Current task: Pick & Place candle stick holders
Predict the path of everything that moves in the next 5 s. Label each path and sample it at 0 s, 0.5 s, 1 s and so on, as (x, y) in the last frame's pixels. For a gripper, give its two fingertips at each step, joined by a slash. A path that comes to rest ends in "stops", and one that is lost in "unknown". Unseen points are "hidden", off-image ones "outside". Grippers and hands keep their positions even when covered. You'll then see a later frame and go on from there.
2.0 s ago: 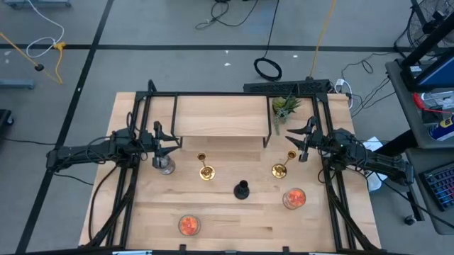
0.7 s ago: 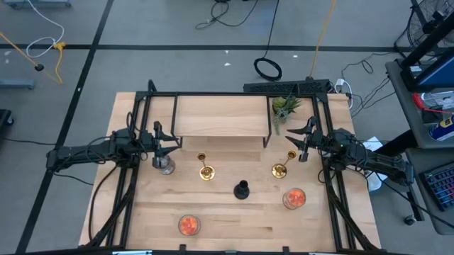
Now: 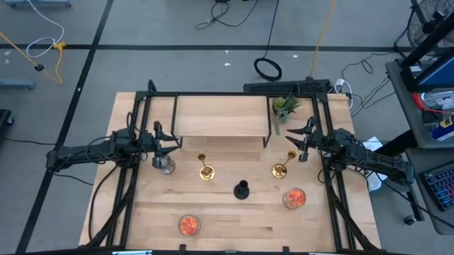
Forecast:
gold candlestick holder: (283, 166) (283, 166) (283, 166) (283, 166) (283, 166) (283, 166) (283, 166) (283, 166) (283, 166) (284, 157) (271, 136)
robot's right gripper: (286, 136)/(288, 131) (286, 136)/(288, 131) (286, 136)/(288, 131) (288, 134)/(289, 129) (290, 150)/(289, 143) (288, 153)/(287, 147) (292, 164)/(289, 158) (289, 162)/(287, 157) (286, 159)/(286, 158) (291, 143)/(291, 143) (277, 131)/(277, 130)

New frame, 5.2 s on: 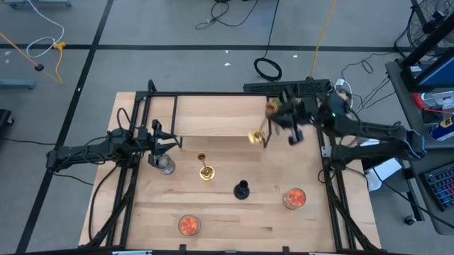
gold candlestick holder: (262, 125) (255, 91) stops
gold candlestick holder: (206, 168) (206, 168) (206, 168) (206, 168) (206, 168) (206, 168) (206, 168) (206, 168) (200, 152) (195, 136) (189, 117)
robot's left gripper: (177, 136)/(177, 144) (177, 137)/(177, 144) (177, 137)/(177, 144) (177, 137)/(177, 144) (177, 141)/(176, 148) (180, 142)/(179, 149) (194, 154)/(193, 161) (205, 159)/(204, 166) (206, 164)/(206, 165) (208, 154)/(208, 155) (183, 101)/(184, 102)
robot's right gripper: (266, 110)/(266, 109) (254, 77)/(254, 77) (255, 72)/(255, 72) (255, 74)/(256, 73) (254, 84)/(257, 79) (265, 103)/(267, 96) (261, 129)/(261, 121) (260, 139)/(258, 131) stops

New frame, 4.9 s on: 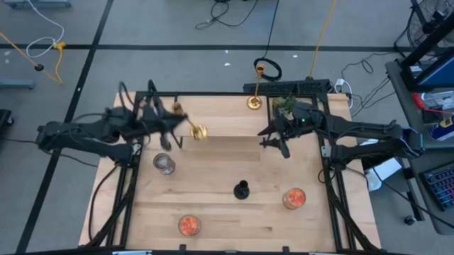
gold candlestick holder: (191, 123) (185, 99) (185, 90) stops
black candlestick holder: (242, 190) (242, 190) (242, 190) (242, 190) (242, 190) (242, 190) (239, 188) (232, 182) (224, 176) (218, 124) (220, 100)
robot's left gripper: (187, 112)/(188, 113) (183, 84)/(183, 85) (183, 76)/(184, 77) (184, 81)/(186, 82) (184, 81)/(185, 83) (180, 80)/(186, 86) (173, 92)/(178, 100) (175, 101)/(180, 110) stops
robot's right gripper: (259, 142)/(257, 134) (256, 139)/(255, 130) (256, 139)/(255, 130) (256, 139)/(255, 131) (253, 167)/(248, 156) (250, 187)/(245, 177) (241, 193)/(236, 183) (237, 185)/(236, 183) (230, 172)/(229, 171) (216, 119)/(216, 118) (219, 91)/(220, 91)

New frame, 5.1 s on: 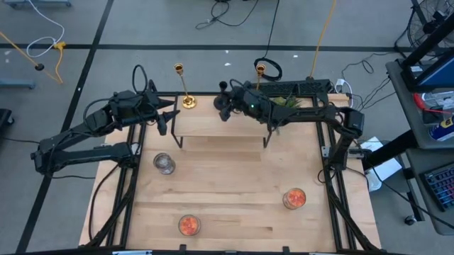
gray glass candle jar: (164, 164) (164, 164) (164, 164) (164, 164) (164, 164) (164, 164) (164, 164) (164, 164) (164, 164) (176, 159) (187, 141)
robot's left gripper: (175, 102)/(179, 110) (175, 102)/(179, 110) (175, 105)/(179, 113) (174, 132)/(176, 140) (154, 144)/(159, 151) (153, 156)/(159, 162) (155, 155)/(159, 159) (155, 154)/(159, 157) (156, 155)/(158, 156) (172, 151)/(172, 151) (182, 131)/(182, 131)
robot's right gripper: (220, 91)/(221, 91) (219, 91)/(220, 90) (217, 94)/(221, 90) (221, 108)/(225, 102) (219, 124)/(221, 118) (216, 134)/(219, 128) (216, 138)/(218, 132) (214, 136)/(216, 130) (214, 138)/(216, 131) (214, 139)/(216, 133) (217, 147)/(218, 140)

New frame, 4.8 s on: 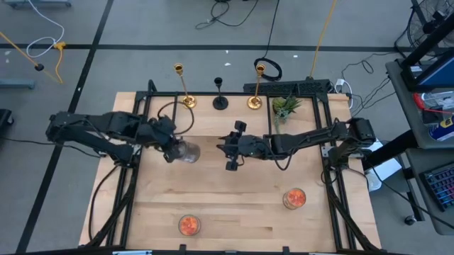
gray glass candle jar: (187, 152) (187, 125) (186, 120) stops
robot's left gripper: (179, 141)/(179, 141) (179, 116)/(179, 116) (178, 110)/(178, 111) (176, 106)/(179, 109) (170, 108)/(173, 111) (175, 151)/(175, 156) (185, 202)/(184, 207) (190, 212)/(189, 217) (187, 212)/(187, 217) (188, 213)/(187, 218) (189, 213)/(189, 214)
robot's right gripper: (217, 145)/(219, 138) (217, 146)/(219, 140) (217, 146)/(219, 140) (218, 147)/(220, 141) (224, 152)/(226, 145) (230, 165)/(231, 158) stops

